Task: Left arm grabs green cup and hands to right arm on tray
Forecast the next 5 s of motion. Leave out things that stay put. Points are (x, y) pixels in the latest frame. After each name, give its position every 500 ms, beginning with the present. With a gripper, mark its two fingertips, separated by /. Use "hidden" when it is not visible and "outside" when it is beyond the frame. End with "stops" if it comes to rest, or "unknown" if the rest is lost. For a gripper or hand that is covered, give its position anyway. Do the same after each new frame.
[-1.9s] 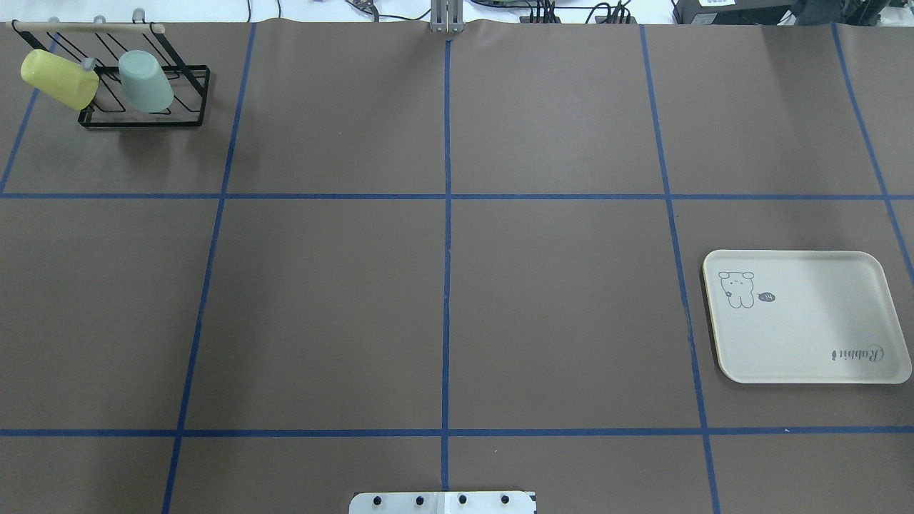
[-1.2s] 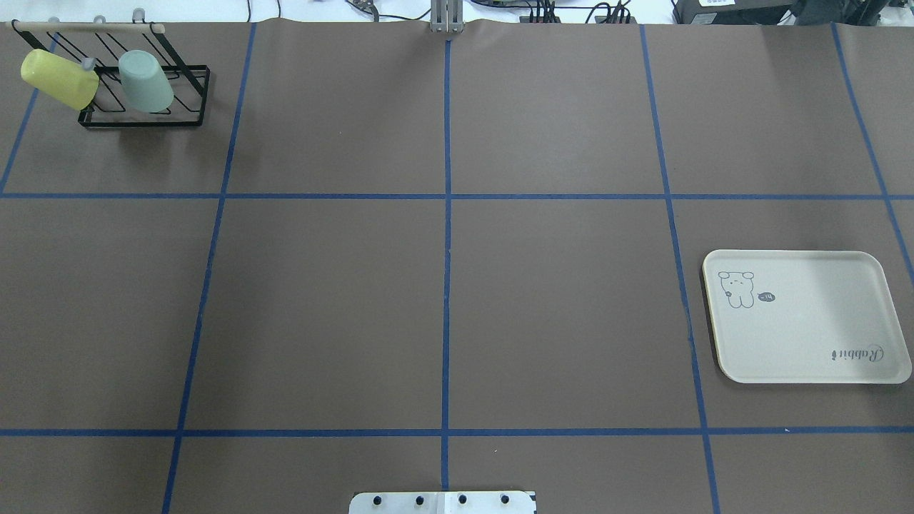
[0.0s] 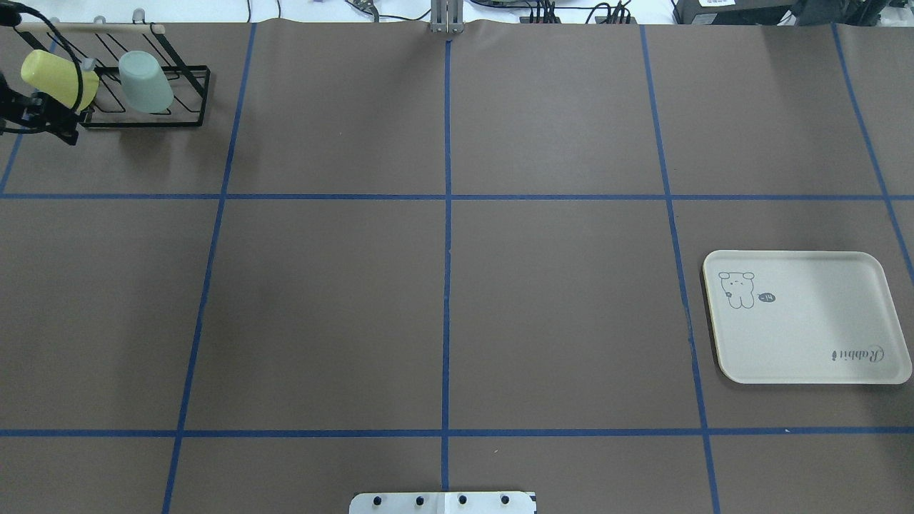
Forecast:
pale green cup: (146, 81) (146, 81) (146, 81) (146, 81) (147, 81) (143, 71) (129, 44) (131, 34) (198, 50) (272, 68) (346, 85)
robot's left gripper: (6, 131)/(72, 141) (93, 94)/(153, 109) (112, 86)/(169, 102) (113, 76)/(168, 93) (117, 71)/(171, 88) (125, 63)/(165, 75) (101, 26)/(146, 39) (101, 11)/(151, 22) (202, 57)/(249, 42) (335, 100)/(373, 58) (401, 105)/(423, 44)
robot's right gripper: outside outside outside outside outside outside outside outside (846, 195)/(891, 194) (703, 162)/(747, 172) (598, 149)/(639, 176)

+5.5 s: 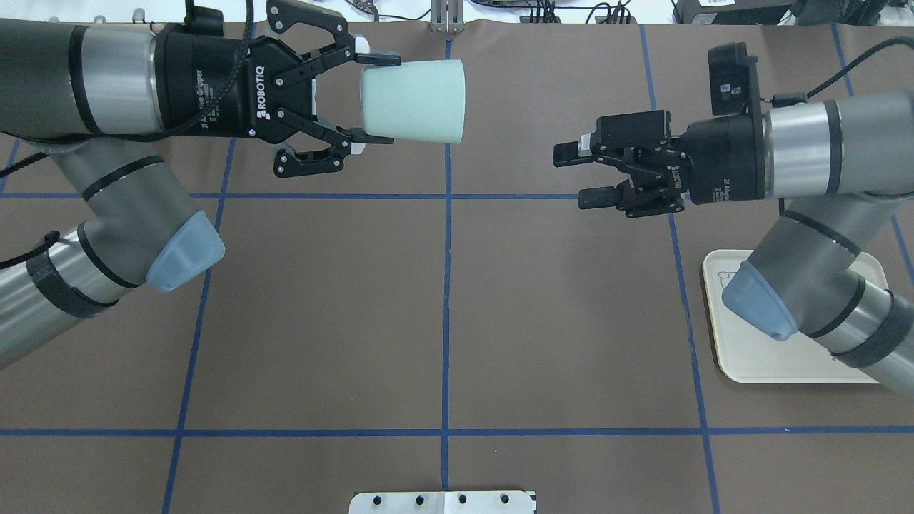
pale green cup: (413, 101) (424, 123) (436, 146) (450, 163) (467, 178) (474, 185) (485, 187) (509, 183) (582, 189) (685, 171) (775, 160)
robot's left gripper: (397, 134)/(403, 66) (404, 154)/(405, 83) (418, 178)/(420, 105) (437, 204)/(441, 130) (454, 216)/(458, 142) (461, 225)/(465, 152) (442, 239)/(447, 135) (350, 193)/(344, 92) (261, 148)/(273, 72) (206, 131)/(235, 77) (170, 119)/(207, 75)
robot's right gripper: (542, 158)/(567, 199) (505, 176)/(510, 231) (498, 163)/(499, 223) (490, 161)/(490, 219) (484, 175)/(482, 224) (476, 199)/(475, 217) (483, 210)/(483, 213) (519, 201)/(518, 203) (582, 201)/(583, 202) (721, 169)/(722, 170) (808, 155)/(809, 156)

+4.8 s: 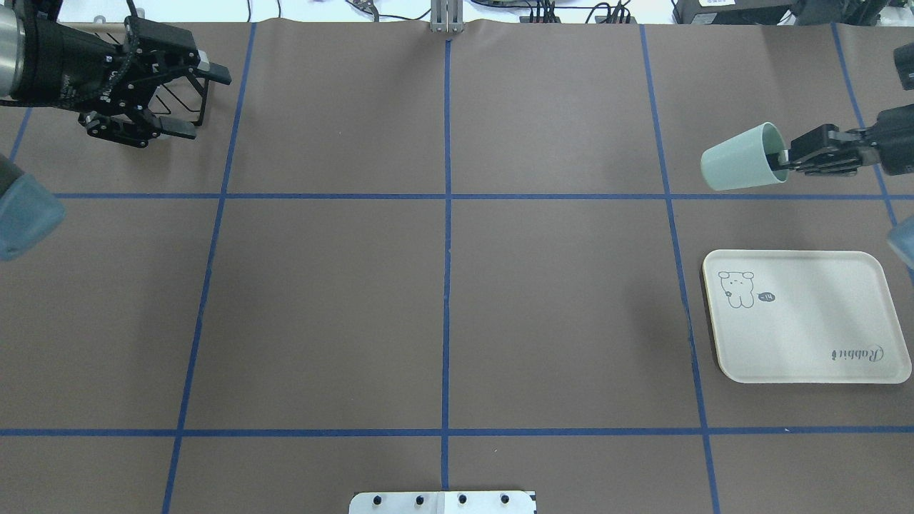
pale green cup: (744, 158) (812, 162) (837, 212) (847, 261) (829, 295) (824, 305) (820, 311) stops
robot's left gripper: (187, 126)/(221, 80) (154, 116)/(191, 72) (119, 122)/(159, 84) (107, 128)/(147, 93) (106, 128)/(146, 93) (106, 128)/(147, 93) (105, 128)/(146, 92) (81, 123)/(122, 89) outside outside outside
robot's right gripper: (782, 162)/(783, 162) (831, 165)/(833, 166) (863, 235)/(866, 235) (868, 283)/(870, 283) (841, 297)/(843, 297) (838, 304)/(840, 303) (825, 305)/(846, 302) (859, 273)/(909, 267) outside outside outside

